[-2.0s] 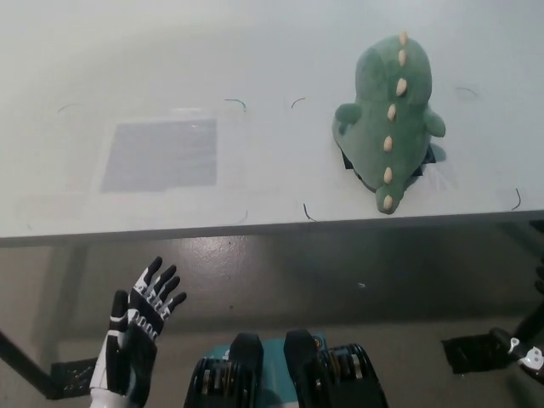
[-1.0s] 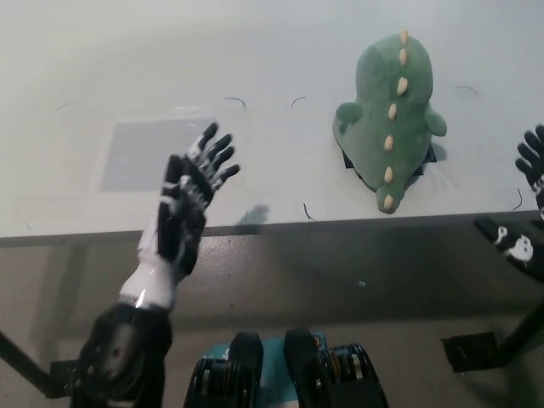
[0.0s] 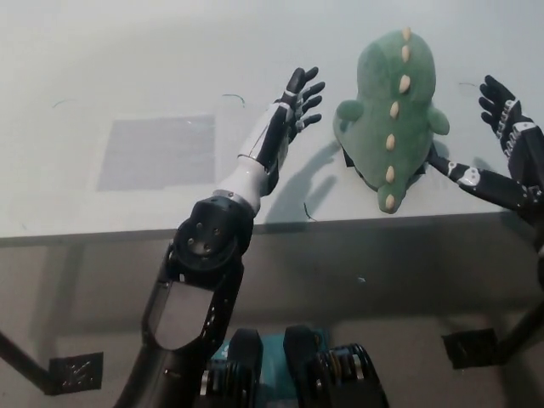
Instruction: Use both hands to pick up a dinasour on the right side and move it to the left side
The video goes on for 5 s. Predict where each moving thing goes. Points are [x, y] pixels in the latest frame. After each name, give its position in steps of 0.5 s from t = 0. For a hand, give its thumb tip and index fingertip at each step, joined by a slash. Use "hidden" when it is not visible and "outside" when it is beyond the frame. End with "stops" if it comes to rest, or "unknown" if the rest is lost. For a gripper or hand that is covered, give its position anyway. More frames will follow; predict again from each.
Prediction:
green plush dinosaur: [390, 121] [390, 121] [390, 121] [390, 121] [394, 121] [402, 121] [407, 121] [404, 122] [388, 125] [352, 129] [302, 134]
left robot hand: [299, 71]/[315, 70] [292, 42]/[306, 51] [277, 12]/[296, 35] [273, 39]/[288, 71] [296, 72]/[309, 105] [336, 81]/[347, 114] [360, 85]/[369, 118] [361, 84]/[370, 118] [343, 89]/[353, 120] [302, 96]/[315, 125] [250, 110]/[265, 134]
right robot hand: [428, 156]/[488, 78] [431, 131]/[485, 54] [407, 108]/[455, 37] [396, 125]/[442, 71] [391, 133]/[438, 87] [390, 134]/[441, 89] [390, 134]/[444, 91] [385, 135]/[439, 92] [366, 140]/[421, 100] [329, 146]/[385, 111] [281, 154]/[337, 120]

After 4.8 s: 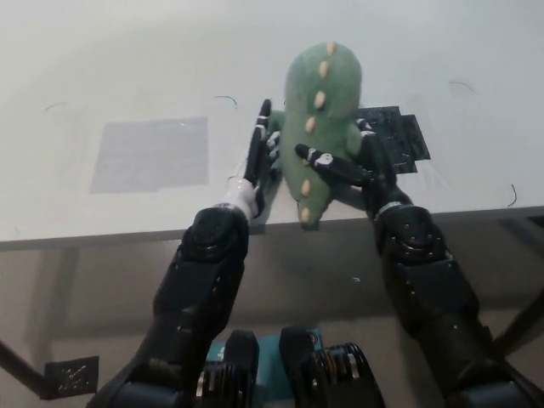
green plush dinosaur: [319, 132] [277, 139] [233, 150] [184, 157] [147, 166] [154, 163] [162, 159] [175, 153] stops
left robot hand: [267, 102]/[281, 129] [224, 122]/[241, 141] [182, 134]/[200, 153] [131, 142]/[151, 160] [97, 154]/[118, 167] [101, 148]/[123, 162] [104, 143]/[126, 155] [85, 147]/[110, 150] [26, 183]/[61, 172] [14, 238]/[54, 211] [48, 298]/[89, 264]
right robot hand: [298, 149]/[353, 117] [255, 161]/[313, 124] [211, 182]/[268, 133] [170, 207]/[218, 139] [142, 218]/[184, 145] [149, 216]/[190, 143] [160, 209]/[198, 136] [201, 178]/[233, 103] [279, 168]/[314, 85] [338, 226]/[372, 134] [403, 306]/[439, 215]

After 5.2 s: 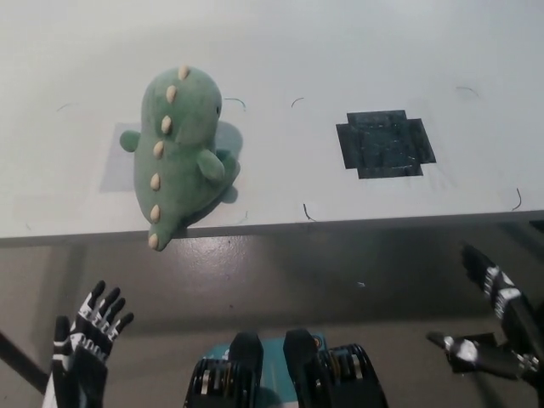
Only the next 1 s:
left robot hand: [62, 319]/[102, 283] [61, 333]/[102, 289] [65, 326]/[112, 281]
right robot hand: [428, 337]/[467, 248] [498, 369]/[540, 287] [483, 362]/[532, 275]

